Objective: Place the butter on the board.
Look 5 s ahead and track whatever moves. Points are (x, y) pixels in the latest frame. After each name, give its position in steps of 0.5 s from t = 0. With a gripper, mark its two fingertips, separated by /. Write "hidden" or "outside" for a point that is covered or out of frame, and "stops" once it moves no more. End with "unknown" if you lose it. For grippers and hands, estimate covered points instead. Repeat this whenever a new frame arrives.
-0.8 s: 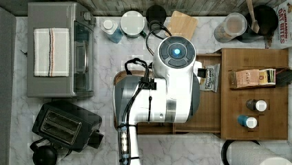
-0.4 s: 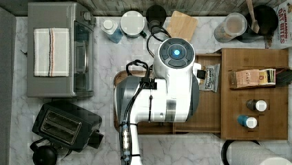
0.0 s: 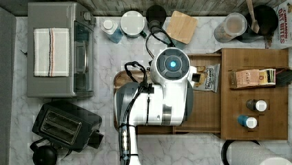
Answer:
gripper: (161, 81)/(159, 78) (144, 99)/(142, 95) (131, 114)/(129, 111) (136, 122)/(133, 119) (131, 117)/(130, 114) (131, 124)/(127, 118) (135, 130)/(126, 115) (135, 132)/(126, 117) (135, 132)/(125, 117) (134, 130)/(125, 115) (134, 129)/(124, 114)

